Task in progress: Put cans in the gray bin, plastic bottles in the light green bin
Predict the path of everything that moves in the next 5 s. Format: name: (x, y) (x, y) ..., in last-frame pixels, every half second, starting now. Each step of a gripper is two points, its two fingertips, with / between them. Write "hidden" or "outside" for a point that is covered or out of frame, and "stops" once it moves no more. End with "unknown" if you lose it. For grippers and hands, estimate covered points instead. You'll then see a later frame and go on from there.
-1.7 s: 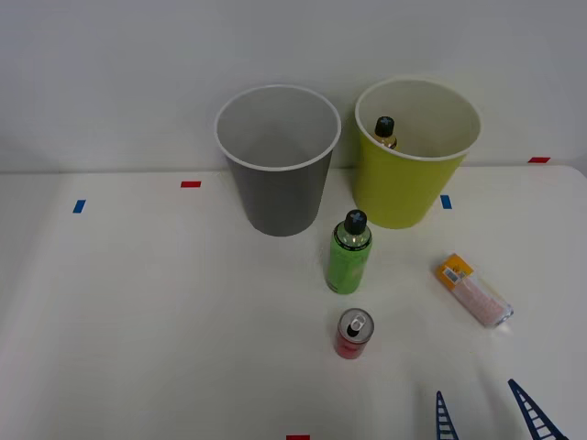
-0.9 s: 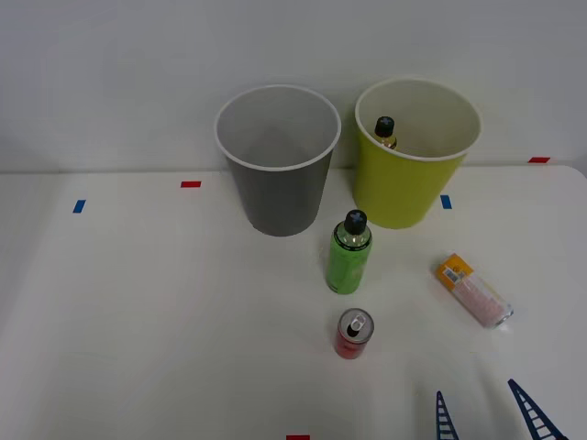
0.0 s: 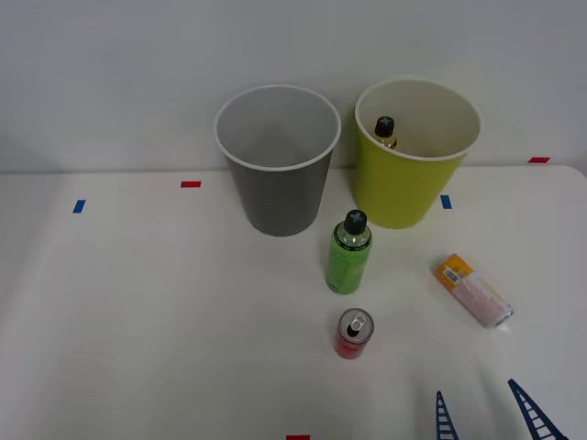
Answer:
robot's right gripper: (443, 396)/(509, 385) (443, 396)/(509, 385) (443, 396)/(509, 385) (448, 394)/(514, 390) (459, 363)/(529, 356) (468, 321)/(540, 317) (476, 297)/(547, 291) (479, 294)/(550, 283) (478, 288)/(545, 273) (463, 277)/(524, 266) (451, 274)/(508, 259)

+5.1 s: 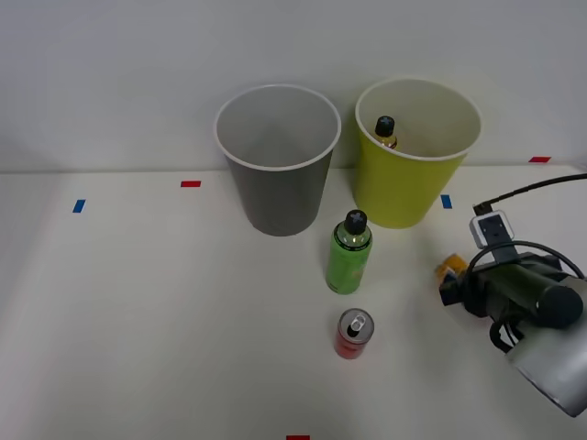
orange and pink can: (474, 291) (474, 291) (474, 291) (474, 291) (474, 291) (474, 291) (474, 291) (468, 291) (474, 285) (510, 286) (543, 286)
robot's right gripper: (452, 278)/(507, 262) (450, 284)/(501, 264) (442, 284)/(493, 266) (433, 277)/(482, 261) (435, 280)/(484, 263) (437, 280)/(484, 263) (443, 276)/(474, 265) (453, 272)/(458, 270) (455, 265)/(461, 263) (487, 258)/(494, 256) (536, 262)/(544, 262)

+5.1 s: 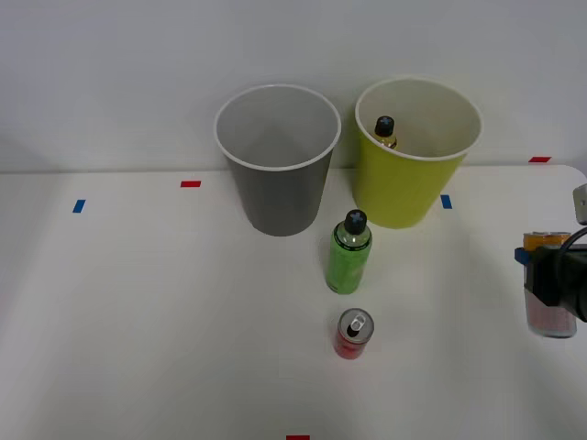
orange and pink can: (549, 285) (518, 220) (454, 138) (374, 86) (307, 66) (273, 75) (273, 89) (268, 186) hidden hidden hidden
robot's right gripper: (536, 253)/(543, 253) (514, 190)/(519, 190) (459, 97)/(463, 98) (371, 43)/(375, 44) (299, 30)/(303, 31) (265, 46)/(269, 46) (259, 43)/(278, 43) (232, 25)/(287, 31) (265, 19)/(319, 19) (356, 69)/(406, 67) (452, 129)/(499, 133)

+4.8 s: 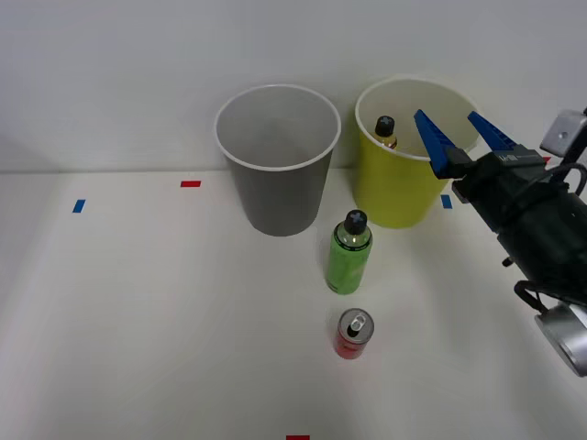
robot's right gripper: (420, 114)/(469, 115) (475, 150)/(521, 160) (484, 216)/(542, 223) (493, 268)/(563, 271) (509, 296)/(585, 299) (506, 333)/(581, 335) (478, 361)/(549, 358) (462, 382)/(532, 378) (453, 389)/(523, 384) (445, 395)/(521, 384) (446, 399)/(522, 387)

